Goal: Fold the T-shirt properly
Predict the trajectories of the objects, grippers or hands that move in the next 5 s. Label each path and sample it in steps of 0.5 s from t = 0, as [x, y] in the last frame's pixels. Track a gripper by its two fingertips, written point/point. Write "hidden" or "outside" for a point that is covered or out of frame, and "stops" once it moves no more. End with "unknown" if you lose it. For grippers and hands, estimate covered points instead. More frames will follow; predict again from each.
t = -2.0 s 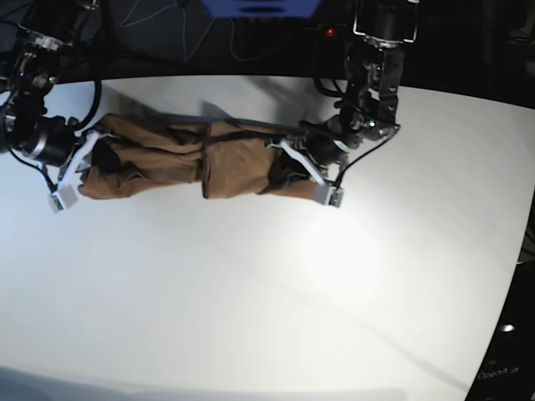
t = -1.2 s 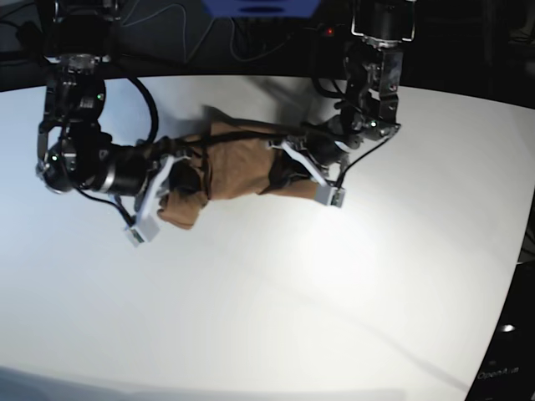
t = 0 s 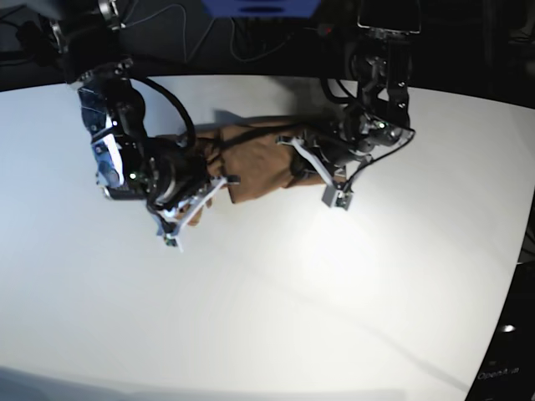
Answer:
brown T-shirt: [248, 163] [269, 164] [280, 165] [281, 165] [282, 165] [293, 165] [307, 164] [310, 162] [297, 160] stops
robot's left gripper: [307, 164]/[306, 164] [317, 173]/[316, 173] [322, 201]/[321, 201] [382, 170]/[380, 170] [389, 162]/[387, 162] [367, 181]/[365, 180] [363, 183]/[361, 183] [364, 176]/[362, 175] [364, 171]/[362, 171] stops
robot's right gripper: [210, 183]/[206, 182] [245, 175]/[241, 175] [244, 174]/[239, 174] [244, 176]/[239, 175] [244, 176]/[240, 175] [278, 188]/[273, 188] [354, 163]/[349, 164] [354, 157]/[349, 158] [306, 157]/[301, 158] [306, 160]/[301, 162] [323, 164]/[296, 173]

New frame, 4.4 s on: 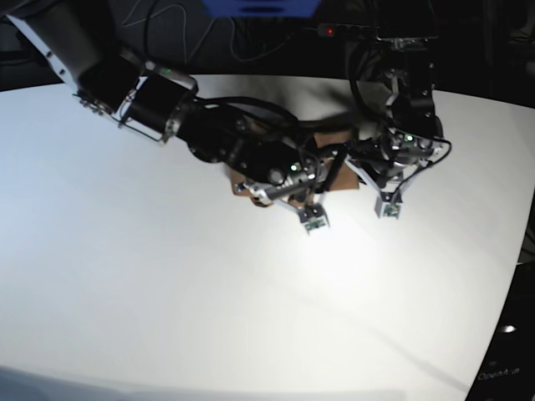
brown T-shirt: [296, 160] [296, 160] [296, 159] [296, 157] [296, 156] [296, 156] [296, 156] [296, 156] [296, 156] [292, 159] [285, 167]
robot's left gripper: [364, 171]/[362, 170] [364, 171]/[362, 171] [367, 171]/[365, 170] [371, 170]/[369, 170] [386, 176]/[384, 176] [424, 186]/[422, 186] [467, 160]/[465, 159] [428, 150]/[427, 149] [382, 138]/[381, 137] [368, 137]/[367, 135] [360, 166]/[358, 164]
robot's right gripper: [305, 158]/[300, 160] [322, 161]/[297, 170] [339, 167]/[313, 179] [366, 170]/[340, 184] [365, 170]/[338, 183] [326, 194]/[299, 207] [262, 208]/[261, 209] [207, 217]/[206, 217] [206, 224]/[205, 225] [208, 211]/[207, 211] [217, 199]/[216, 200]

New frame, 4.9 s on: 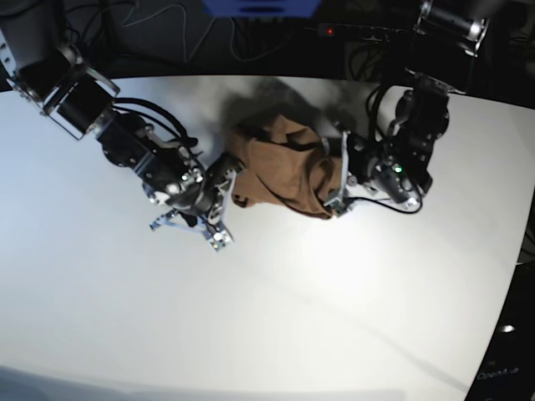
brown T-shirt: [284, 167] [286, 165] [289, 164] [291, 163] [289, 167] [284, 172] [283, 173] [283, 175] stops
robot's left gripper: [359, 157]/[358, 156] [345, 196]/[344, 195] [391, 259]/[389, 258] [380, 192]/[379, 190] [349, 179]/[347, 178] [317, 205]/[316, 204] [317, 214]/[315, 213] [317, 222]/[315, 221] [318, 264]/[316, 263] [417, 212]/[416, 211] [485, 140]/[484, 139]
robot's right gripper: [216, 202]/[215, 203] [228, 170]/[227, 171] [232, 154]/[231, 154] [233, 153]/[232, 154] [234, 152]/[233, 152] [235, 144]/[234, 145] [237, 140]/[236, 141] [234, 141]/[233, 141] [233, 142]/[232, 143] [167, 165]/[166, 166] [108, 124]/[108, 124]

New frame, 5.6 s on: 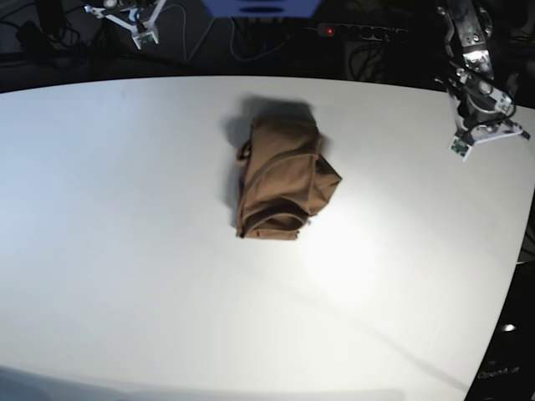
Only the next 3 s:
robot's left gripper: [484, 120]/[482, 119] [435, 57]/[434, 56] [414, 28]/[412, 27] outside [334, 4]/[332, 4] [314, 42]/[313, 42] [333, 61]/[332, 61]
robot's right gripper: outside [147, 0]/[146, 0] outside outside outside [180, 38]/[179, 38] [164, 45]/[163, 45]

